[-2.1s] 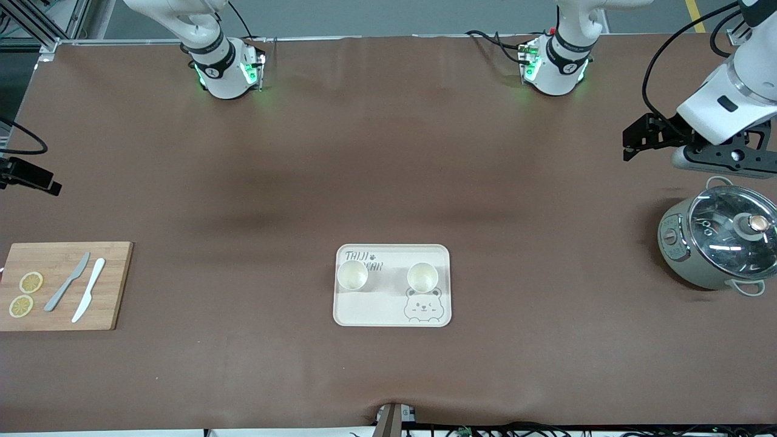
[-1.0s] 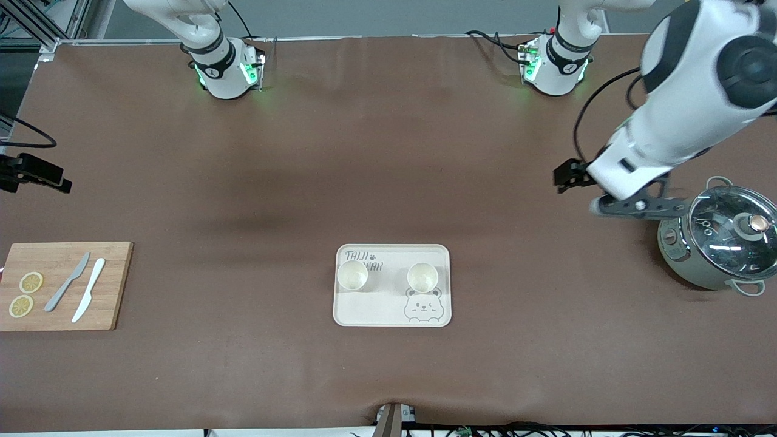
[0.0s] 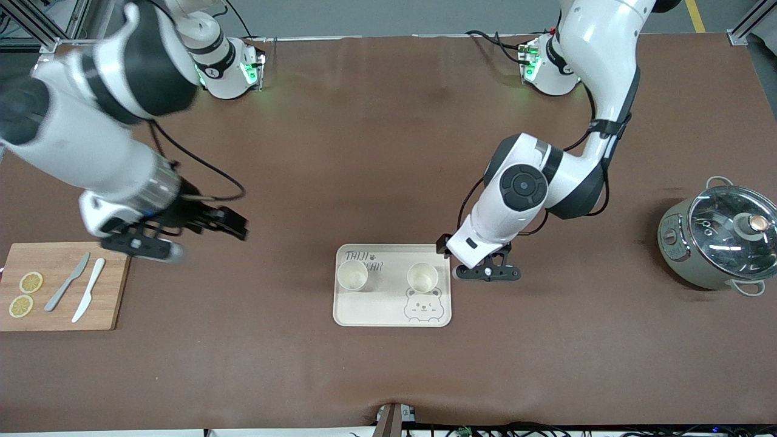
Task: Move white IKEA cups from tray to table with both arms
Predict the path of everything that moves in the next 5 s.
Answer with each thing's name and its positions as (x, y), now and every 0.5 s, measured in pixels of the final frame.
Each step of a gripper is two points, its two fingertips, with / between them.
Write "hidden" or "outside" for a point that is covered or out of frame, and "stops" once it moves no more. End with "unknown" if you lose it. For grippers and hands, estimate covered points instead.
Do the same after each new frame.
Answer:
white cup: (352, 276) (352, 276) (352, 276) (352, 276) (352, 276) (352, 276) (352, 276) (352, 276) (352, 276) (351, 275) (326, 271)
white cup: (422, 277) (422, 277) (422, 277) (422, 277) (422, 277) (424, 276) (436, 270) (468, 249) (506, 222) (536, 201) (541, 199)
robot's left gripper: (446, 255)/(483, 256) (430, 266)/(465, 269) (424, 271)/(457, 275) (423, 275)/(456, 279) (424, 279)/(452, 281) (430, 279)/(434, 279) (444, 277)/(445, 277) (472, 253)/(474, 253) (526, 224)/(527, 224) (543, 203)/(544, 203) (556, 203)/(557, 203)
robot's right gripper: (203, 229)/(244, 235) (288, 269)/(324, 277) (300, 286)/(335, 291) (305, 287)/(339, 290) (321, 284)/(354, 286) (323, 283)/(357, 285) (325, 277)/(359, 278) (328, 277)/(360, 278) (338, 281)/(347, 281) (342, 282)/(343, 282) (324, 273)/(325, 273)

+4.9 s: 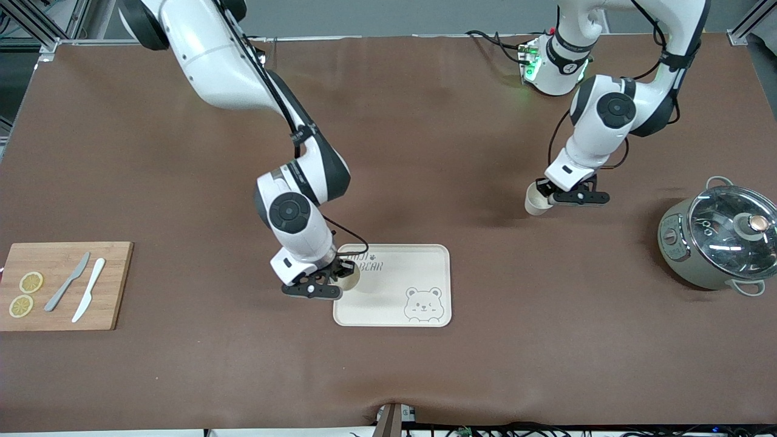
white cup: (346, 274) (265, 260) (185, 246) (141, 242) (156, 252) (170, 262) (183, 269) (188, 272) stops
white cup: (540, 198) (543, 202) (546, 206) (547, 209) stops
robot's left gripper: (549, 202)/(550, 202) (561, 204)/(562, 204) (558, 208)/(559, 209) (556, 214)/(557, 214) (556, 215)/(557, 215) (556, 215)/(557, 215) (553, 217)/(557, 217) (547, 212)/(574, 214) (560, 186)/(595, 190) (596, 176)/(640, 181) (620, 185)/(669, 188)
robot's right gripper: (334, 278)/(336, 278) (268, 249)/(269, 249) (156, 239)/(158, 239) (133, 254)/(134, 254) (146, 267)/(147, 267) (158, 273)/(159, 273) (174, 277)/(176, 276) (180, 279)/(181, 279) (183, 280)/(185, 280) (170, 283)/(194, 277) (151, 282)/(185, 273)

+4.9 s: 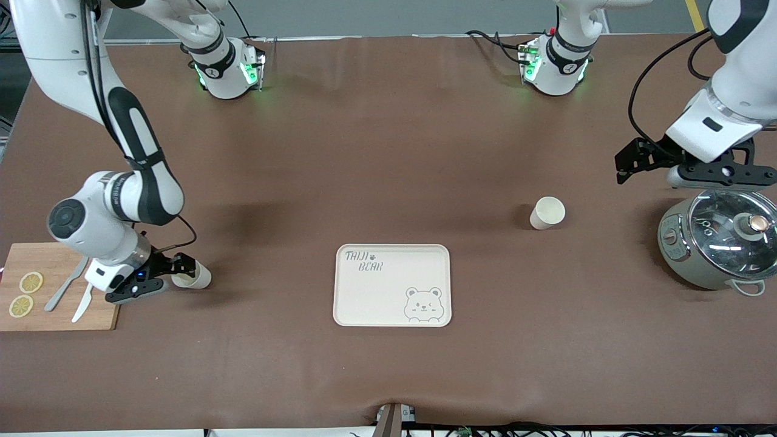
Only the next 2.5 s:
robot's left gripper: (619, 180)/(668, 184) (624, 181)/(674, 184) (632, 172)/(683, 175) (631, 170)/(682, 173) (627, 153)/(680, 162) (626, 149)/(679, 159)
robot's right gripper: (159, 284)/(192, 275) (127, 275)/(163, 264) (88, 240)/(126, 229) (7, 174)/(59, 168) (5, 166)/(58, 163) (22, 169)/(74, 165)

